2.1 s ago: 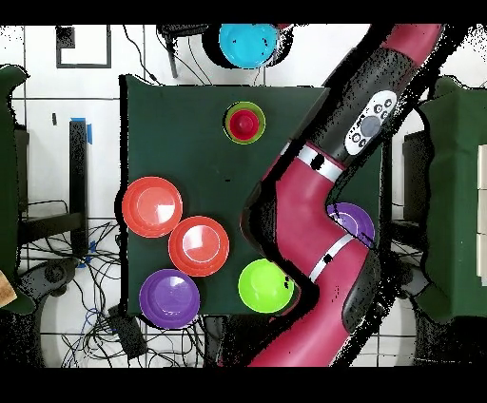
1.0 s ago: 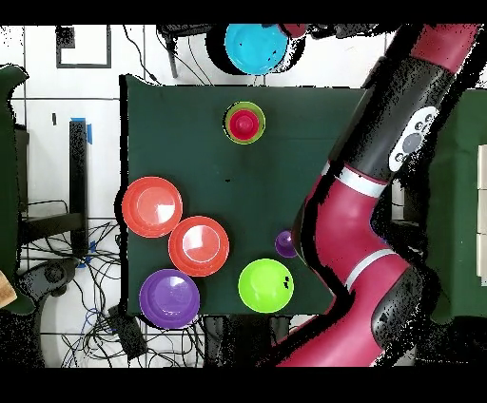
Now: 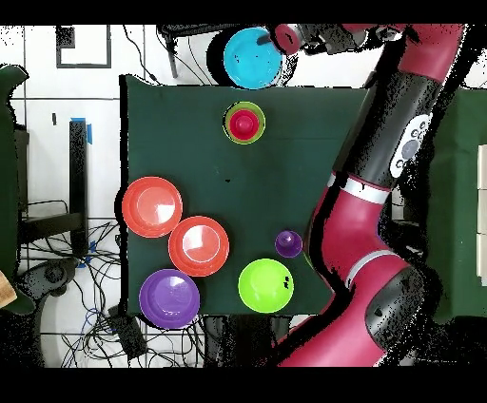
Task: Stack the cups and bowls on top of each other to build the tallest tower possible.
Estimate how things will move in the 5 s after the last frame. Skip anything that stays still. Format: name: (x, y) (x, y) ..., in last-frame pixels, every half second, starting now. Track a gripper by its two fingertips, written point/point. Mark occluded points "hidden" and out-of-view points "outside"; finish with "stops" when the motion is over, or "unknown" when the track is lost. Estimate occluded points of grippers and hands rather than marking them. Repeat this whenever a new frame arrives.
blue bowl: (253, 59) (246, 57) (239, 56) (241, 57) (246, 58) (249, 57) (249, 60) (251, 66) (257, 75) (259, 78) (254, 75)
gripper: (262, 36)/(262, 36) (256, 36)/(256, 36) (248, 35)/(248, 35) (250, 38)/(250, 38) (255, 39)/(255, 39) (258, 39)/(258, 39) (258, 41)/(258, 41) (259, 48)/(259, 48) (266, 58)/(266, 58) (267, 63)/(267, 63) (264, 58)/(264, 58)

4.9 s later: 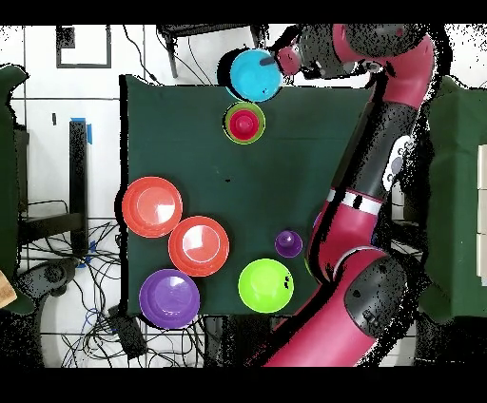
blue bowl: (255, 75) (253, 72) (255, 78) (259, 81) (266, 79) (266, 82) (260, 86) (254, 93) (251, 100) (251, 107) (251, 113)
gripper: (264, 59)/(264, 59) (261, 56)/(261, 56) (263, 63)/(263, 63) (269, 65)/(269, 65) (276, 62)/(276, 62) (278, 63)/(278, 63) (269, 68)/(269, 68) (261, 75)/(261, 75) (259, 83)/(259, 83) (260, 91)/(260, 91) (260, 97)/(260, 97)

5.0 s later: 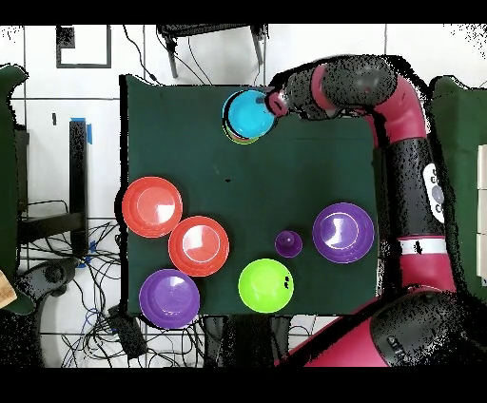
blue bowl: (251, 113) (252, 113) (251, 111) (244, 116) (239, 122) (239, 122) (240, 119) (241, 112) (243, 106) (249, 109) (253, 115)
gripper: (260, 97)/(260, 97) (261, 97)/(261, 97) (260, 94)/(260, 94) (253, 100)/(253, 100) (247, 106)/(247, 106) (247, 106)/(247, 106) (249, 103)/(249, 103) (250, 95)/(250, 95) (253, 91)/(253, 91) (258, 93)/(258, 93) (263, 100)/(263, 100)

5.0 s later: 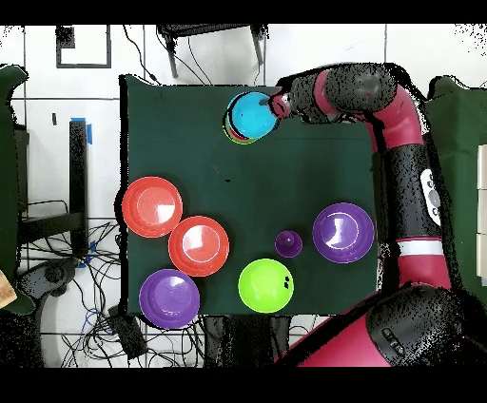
blue bowl: (253, 115) (256, 123) (253, 128) (250, 135) (248, 135) (246, 132) (240, 121) (239, 110) (245, 104) (250, 102) (252, 106)
gripper: (263, 100)/(263, 100) (264, 108)/(264, 108) (262, 114)/(262, 114) (258, 120)/(258, 120) (256, 120)/(256, 120) (254, 119)/(254, 119) (248, 107)/(248, 107) (247, 93)/(247, 93) (254, 89)/(254, 89) (261, 86)/(261, 86) (262, 90)/(262, 90)

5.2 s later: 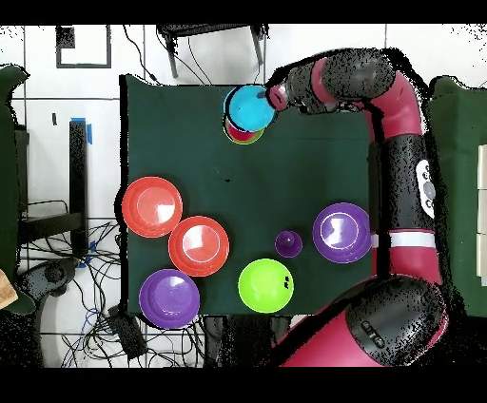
blue bowl: (252, 108) (248, 113) (245, 118) (244, 120) (247, 120) stops
gripper: (261, 92)/(261, 92) (256, 98)/(256, 98) (252, 105)/(252, 105) (253, 106)/(253, 106) (256, 105)/(256, 105) stops

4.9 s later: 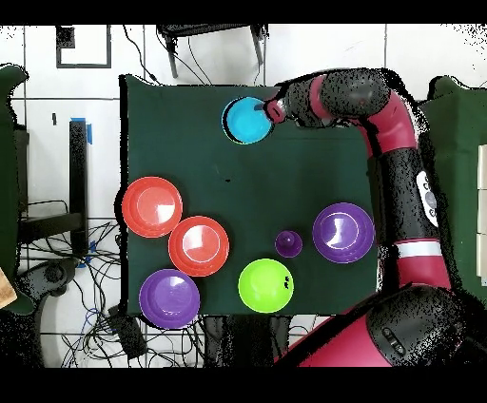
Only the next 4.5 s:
gripper: (258, 105)/(258, 105) (253, 109)/(263, 101) (253, 106)/(264, 98) (254, 103)/(264, 95) (254, 95)/(265, 86) (248, 78)/(261, 68) (254, 69)/(267, 57) (294, 101)/(309, 88) (312, 122)/(327, 109) (334, 143)/(349, 132)

